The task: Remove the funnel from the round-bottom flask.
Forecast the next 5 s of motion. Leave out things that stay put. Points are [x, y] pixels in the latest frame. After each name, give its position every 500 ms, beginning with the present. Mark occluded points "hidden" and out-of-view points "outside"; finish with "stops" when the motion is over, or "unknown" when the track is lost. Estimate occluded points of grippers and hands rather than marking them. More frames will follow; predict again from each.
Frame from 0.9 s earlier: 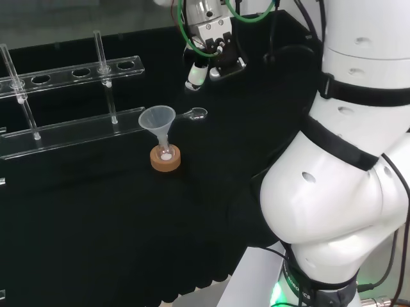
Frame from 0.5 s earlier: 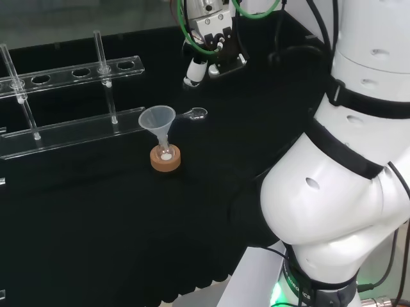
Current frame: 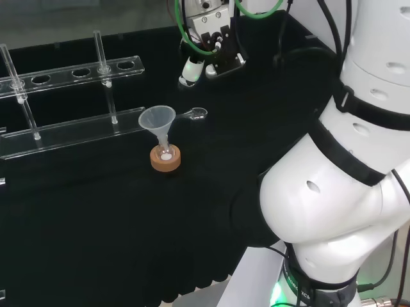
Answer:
translucent plastic funnel: [159, 125] [159, 125] [159, 125] [159, 125] [159, 125] [159, 125] [159, 125] [159, 125] [158, 122] [157, 119] [157, 108]
robot's hand: [187, 68] [164, 70] [144, 85] [141, 96] [144, 105] [150, 112] [148, 116] [151, 121] [161, 118] [160, 115] [159, 101]

